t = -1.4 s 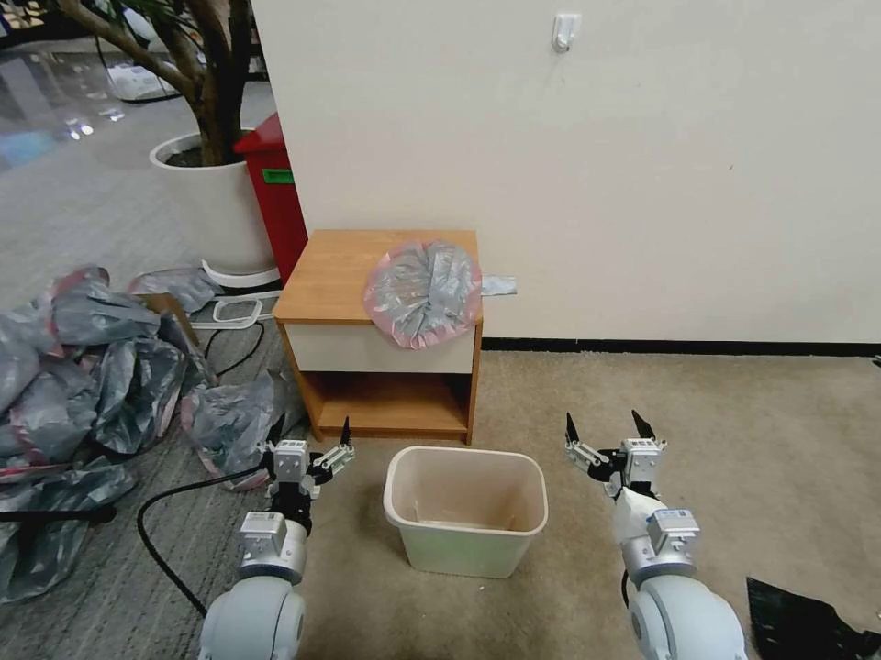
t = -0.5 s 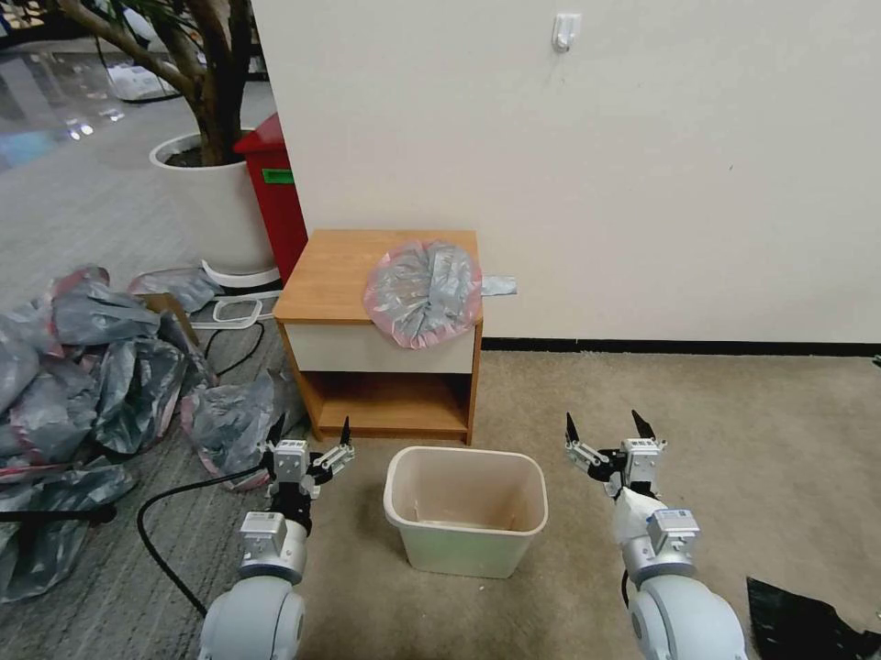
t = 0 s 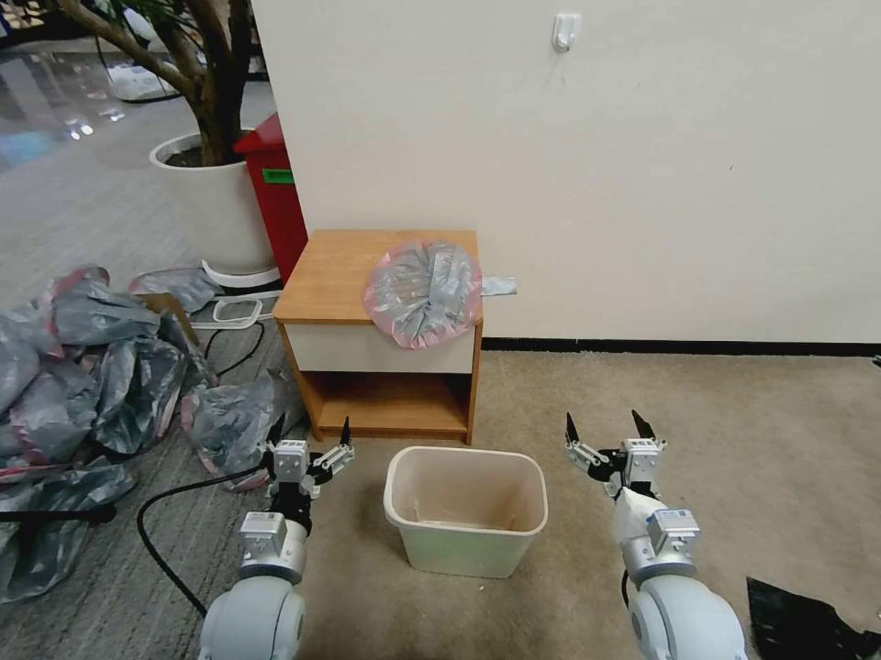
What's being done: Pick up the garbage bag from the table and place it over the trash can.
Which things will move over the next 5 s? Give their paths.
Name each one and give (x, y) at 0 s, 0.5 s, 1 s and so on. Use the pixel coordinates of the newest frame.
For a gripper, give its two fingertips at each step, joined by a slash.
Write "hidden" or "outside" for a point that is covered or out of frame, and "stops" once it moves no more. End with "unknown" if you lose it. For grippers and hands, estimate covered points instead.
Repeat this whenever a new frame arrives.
gray garbage bag with pink rim: (424, 294) (424, 294) (424, 294) (424, 294) (424, 294) (424, 294) (424, 294) (423, 293) (424, 297) (402, 358) (396, 412)
robot's left gripper: (286, 415)/(348, 417) (244, 423)/(317, 423) (210, 441)/(293, 439) (182, 439)/(268, 438) (151, 436)/(242, 433) (146, 439)/(238, 435) (157, 440)/(247, 435) (160, 442)/(250, 437) (159, 442)/(249, 436) (170, 445)/(258, 440) (174, 440)/(261, 435)
robot's right gripper: (633, 414)/(569, 416) (668, 397)/(595, 392) (697, 388)/(617, 380) (659, 386)/(592, 378) (558, 344)/(534, 313) (517, 322)/(512, 282) (505, 312)/(498, 276) (490, 285)/(485, 270) (492, 279)/(492, 279) (480, 332)/(480, 331) (444, 408)/(444, 408)

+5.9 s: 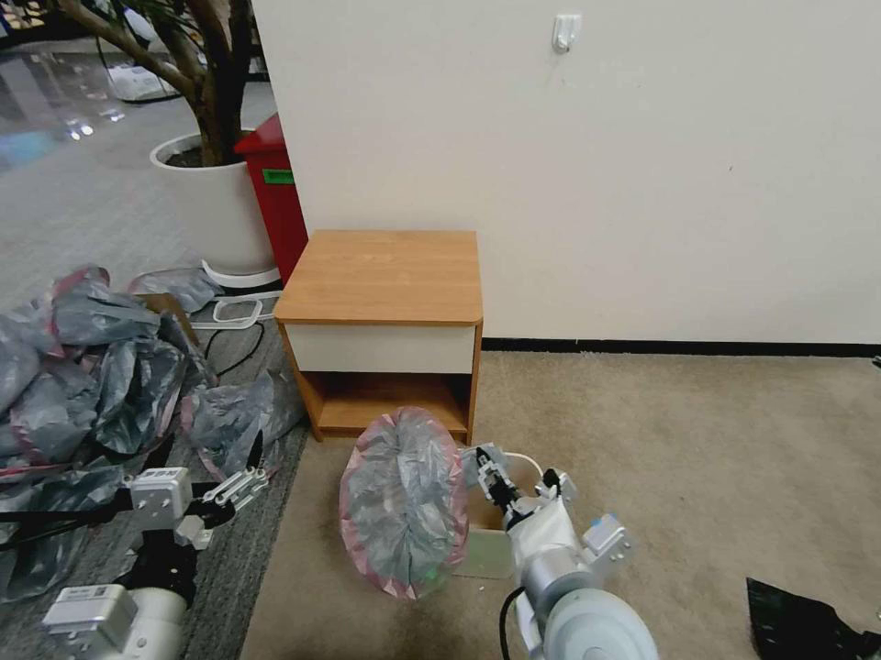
gray garbage bag with pink rim: (405, 500) (417, 495) (413, 495) (412, 495) (412, 495) (411, 493) (410, 492) (411, 491) (416, 490) (423, 490) (425, 484)
cream plastic trash can: (465, 510) (465, 510) (465, 510) (465, 510) (465, 510) (465, 510) (465, 510) (465, 510) (467, 505) (470, 497) (472, 488)
robot's left gripper: (176, 435)/(263, 431) (194, 441)/(276, 438) (289, 405)/(361, 417) (362, 419)/(428, 437) (370, 450)/(412, 459) (376, 461)/(408, 467) (385, 464)/(415, 470) (385, 466)/(414, 471) (387, 470)/(413, 474) (397, 475)/(406, 476) (400, 448)/(404, 449)
robot's right gripper: (500, 472)/(483, 452) (542, 476)/(509, 434) (560, 482)/(526, 438) (574, 480)/(539, 435) (588, 480)/(551, 436) (601, 479)/(564, 435) (610, 477)/(574, 433) (614, 482)/(578, 437) (614, 484)/(579, 439) (619, 484)/(583, 439) (568, 462)/(526, 434)

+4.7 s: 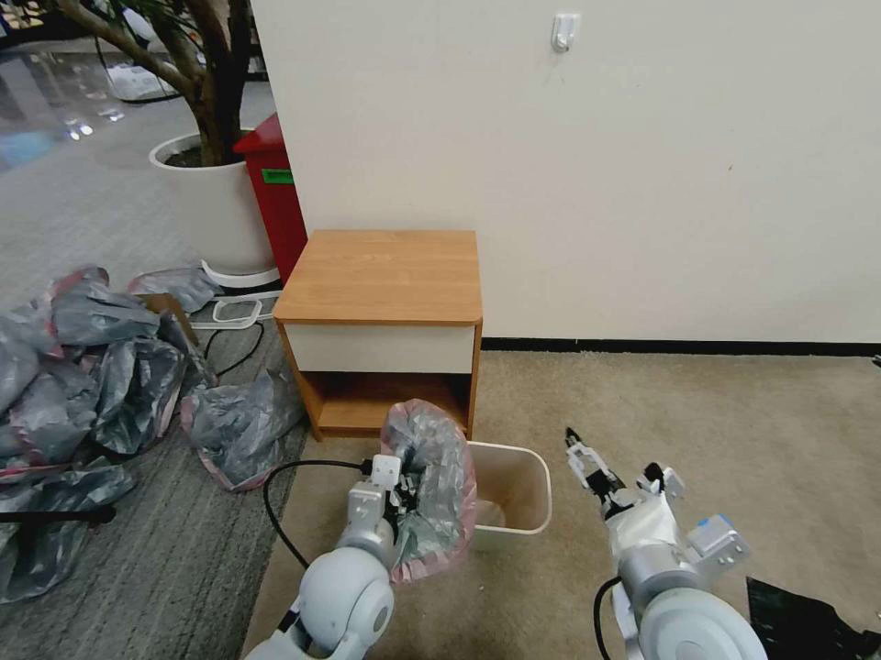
gray garbage bag with pink rim: (425, 490) (425, 481) (425, 473) (426, 470) (429, 475) (450, 471) (471, 467) (470, 467) (462, 458) (441, 442) (438, 443)
cream plastic trash can: (471, 494) (473, 484) (476, 474) (477, 469) (477, 472) (474, 471) (469, 466) (463, 459) (456, 450) (439, 439) (435, 440)
robot's left gripper: (402, 471)/(406, 471) (401, 437)/(404, 438) (403, 428)/(407, 429) (407, 430)/(410, 431) (406, 442)/(409, 442) (402, 444)/(405, 443) (396, 440)/(400, 440) (392, 436)/(395, 435) (387, 432)/(390, 431) (366, 424)/(369, 423) (365, 427)/(368, 426)
robot's right gripper: (616, 480)/(581, 435) (509, 464)/(464, 450) (471, 434)/(424, 426) (463, 428)/(439, 423) (461, 428)/(461, 428) (514, 390)/(514, 390) (569, 398)/(569, 398) (567, 428)/(567, 428) (580, 429)/(565, 420) (577, 460)/(543, 446) (521, 506)/(491, 492)

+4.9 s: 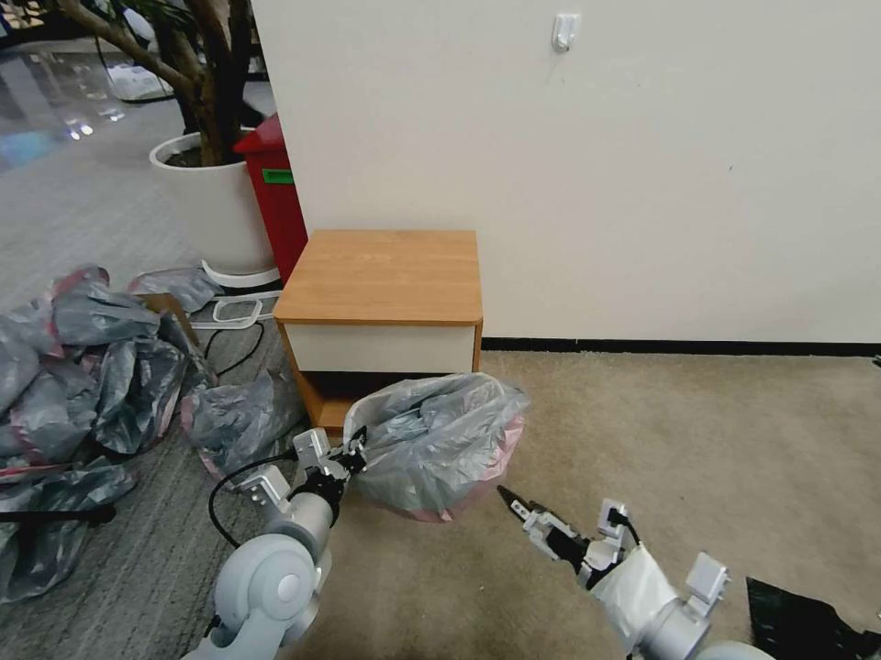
gray garbage bag with pink rim: (436, 443) (443, 442) (445, 443) (443, 444) (444, 443) (442, 440) (442, 443) (446, 444) (449, 448) (452, 449) (456, 444)
robot's right gripper: (530, 506)/(499, 491) (507, 495)/(479, 483) (496, 491)/(473, 481) (481, 486)/(474, 483) (491, 497)/(491, 497) (505, 502)/(504, 502) (508, 492)/(491, 489) (500, 498)/(471, 498) (477, 495)/(461, 496) (468, 498)/(468, 498) (485, 509)/(485, 509)

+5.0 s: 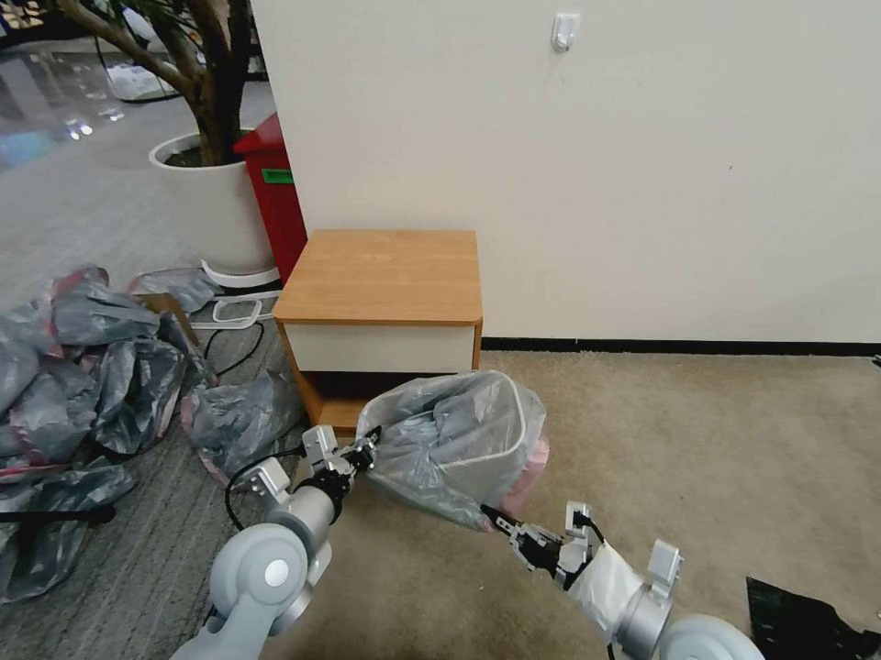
robot's left gripper: (378, 428)/(380, 426) (371, 429)/(374, 427) (366, 435)/(368, 433) (369, 434)/(371, 432) (376, 434)/(379, 433) (381, 433)/(383, 431) (383, 434)/(385, 433) (386, 434)/(388, 432) (385, 431)/(387, 430) (360, 433)/(362, 432) (358, 424)/(361, 424)
robot's right gripper: (485, 509)/(485, 509) (498, 511)/(493, 511) (568, 435)/(548, 428) (564, 433)/(538, 402) (553, 428)/(529, 396) (541, 414)/(529, 397) (541, 405)/(541, 405) (548, 417)/(548, 417) (547, 423)/(547, 422) (576, 383)/(557, 370) (406, 402)/(381, 424)

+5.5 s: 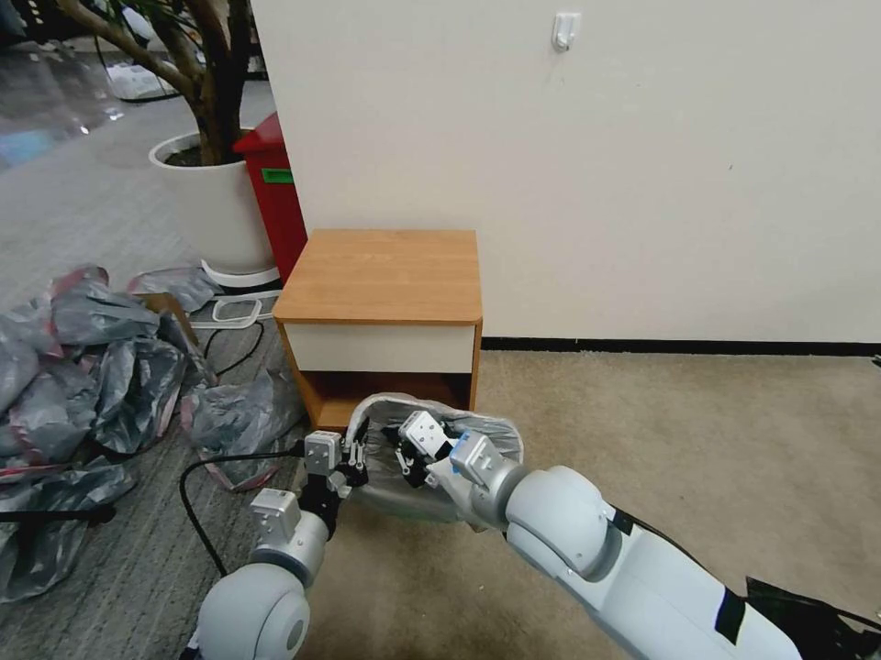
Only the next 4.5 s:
gray garbage bag with pink rim: (434, 459) (447, 455) (455, 454) (454, 456) (452, 458) (449, 460) (432, 471) (429, 493) (438, 516) (443, 518)
cream plastic trash can: (432, 458) (443, 454) (450, 456) (449, 458) (447, 461) (444, 463) (428, 473) (425, 496) (433, 519) (438, 521)
robot's left gripper: (365, 417)/(368, 417) (373, 412)/(376, 413) (378, 411)/(381, 412) (384, 410)/(387, 410) (389, 417)/(392, 417) (374, 429)/(377, 428) (359, 450)/(362, 449) (355, 478)/(357, 477) (366, 499)/(369, 498) (356, 503)/(380, 497)
robot's right gripper: (384, 431)/(384, 431) (407, 434)/(407, 434) (416, 439)/(416, 439) (419, 444)/(418, 445) (420, 440)/(420, 440) (416, 448)/(416, 448) (435, 412)/(435, 413) (538, 421)/(512, 427) (577, 439)/(516, 443) (587, 439)/(521, 443)

